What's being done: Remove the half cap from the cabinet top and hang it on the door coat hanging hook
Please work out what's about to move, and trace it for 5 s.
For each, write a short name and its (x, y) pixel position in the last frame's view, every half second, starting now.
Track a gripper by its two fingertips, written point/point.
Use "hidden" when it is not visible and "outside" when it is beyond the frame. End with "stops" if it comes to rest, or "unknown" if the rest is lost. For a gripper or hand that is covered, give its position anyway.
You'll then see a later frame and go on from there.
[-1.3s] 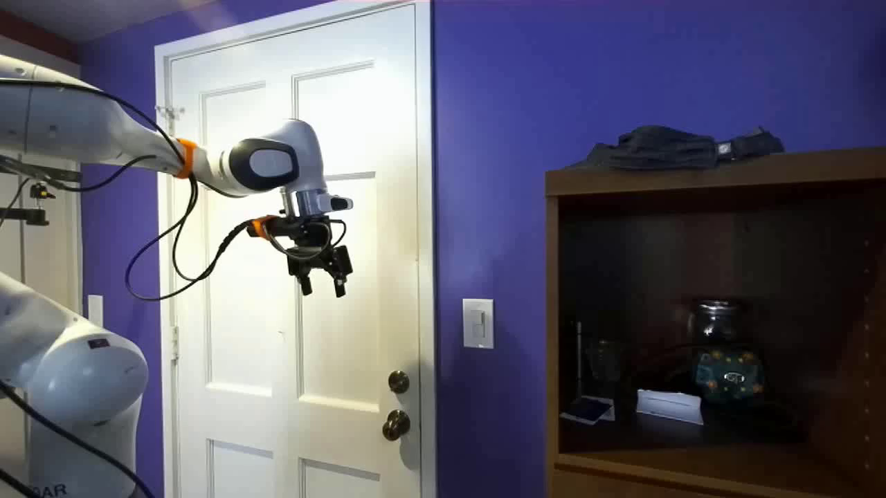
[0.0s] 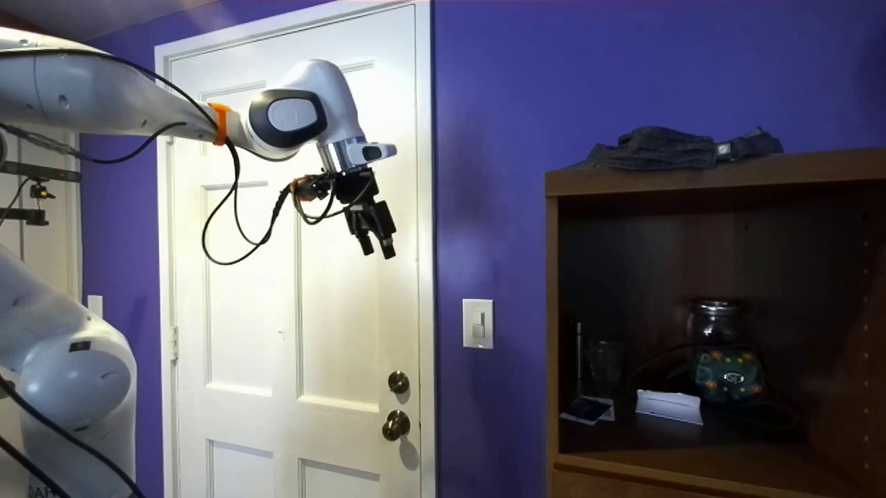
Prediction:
gripper: (392, 257)/(372, 255) (411, 235)/(395, 233) (414, 233)/(398, 231) (474, 200)/(455, 203) (535, 159)/(516, 166) (556, 144)/(540, 151) (565, 137)/(550, 144) (591, 114)/(571, 122) (595, 126)/(574, 130) (613, 134)/(593, 131) (641, 137)/(621, 129)

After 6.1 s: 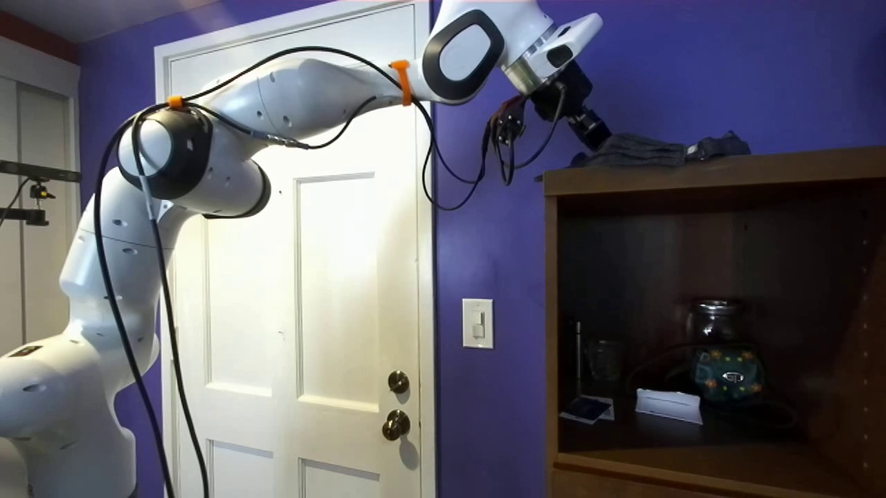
dark gray visor cap: (652, 152) (640, 152) (640, 152) (639, 152) (636, 151) (632, 150) (610, 144) (560, 146) (508, 180) (456, 214) (434, 230)
gripper: (623, 171)/(615, 164) (609, 164)/(608, 164) (621, 161)/(612, 156) (643, 168)/(621, 156) (641, 170)/(627, 161) (617, 168)/(614, 167) (592, 147)/(590, 146) (544, 146)/(543, 145) (502, 176)/(501, 175) (453, 198)/(452, 197) (452, 204)/(452, 204)

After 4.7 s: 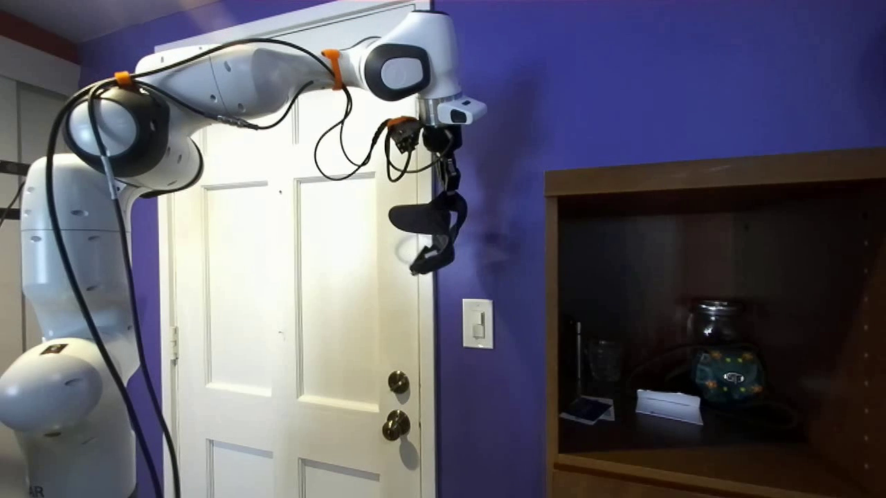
dark gray visor cap: (432, 230) (435, 231) (426, 231) (386, 236) (345, 241) (329, 248) (313, 255) (300, 262) (292, 269) (276, 276) (271, 288)
gripper: (452, 204)/(451, 203) (452, 204)/(451, 204) (439, 205)/(439, 204) (396, 205)/(396, 204) (363, 217)/(363, 217) (361, 222)/(361, 221) (334, 234)/(334, 233) (317, 244)/(317, 243) (315, 248)/(315, 247) (291, 254)/(291, 253) (286, 267)/(287, 266)

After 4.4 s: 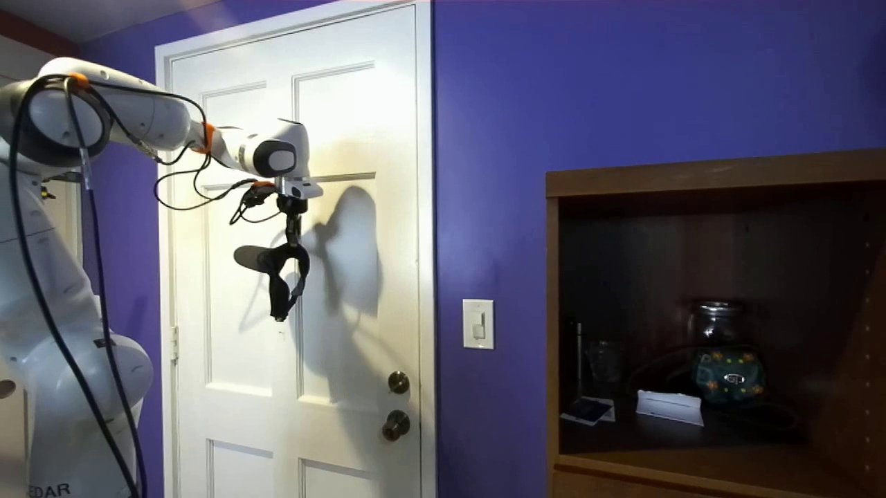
dark gray visor cap: (277, 274) (272, 286) (267, 297) (267, 301) (264, 306) (262, 317) (263, 325) (262, 331) (258, 337) (257, 342) (256, 347)
gripper: (296, 253)/(296, 252) (286, 265)/(286, 264) (286, 275)/(286, 274) (286, 278)/(286, 277) (282, 281)/(282, 280) (277, 292)/(277, 291) (279, 299)/(279, 298) (277, 304)/(277, 303) (272, 309)/(272, 308) (271, 312)/(271, 311) (267, 322)/(267, 321)

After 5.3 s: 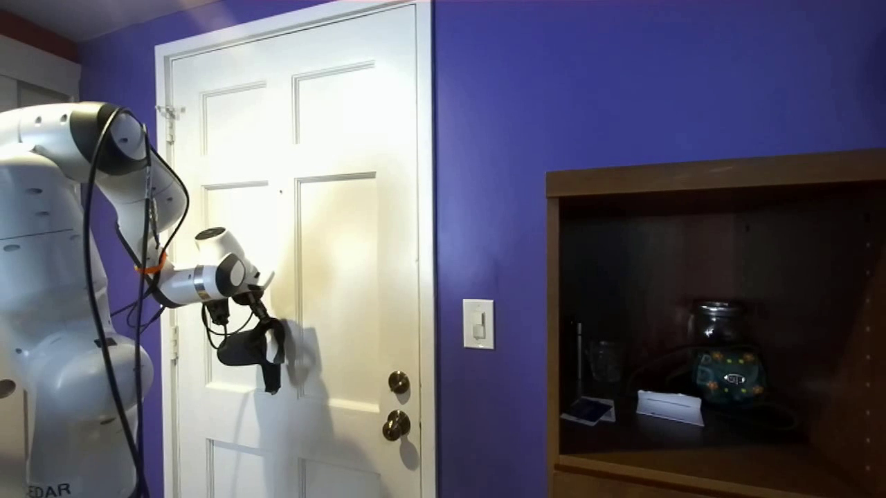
dark gray visor cap: (256, 350) (261, 356) (266, 362) (270, 366) (269, 365) (267, 366) (274, 372) stops
gripper: (268, 324)/(267, 323) (266, 332)/(265, 331) (263, 337)/(262, 336) (268, 338)/(259, 330) (266, 336)/(253, 321) (265, 337)/(253, 322) (265, 341)/(255, 326) (268, 342)/(258, 327) (261, 338)/(251, 323) (256, 335)/(245, 322) (271, 321)/(257, 315)

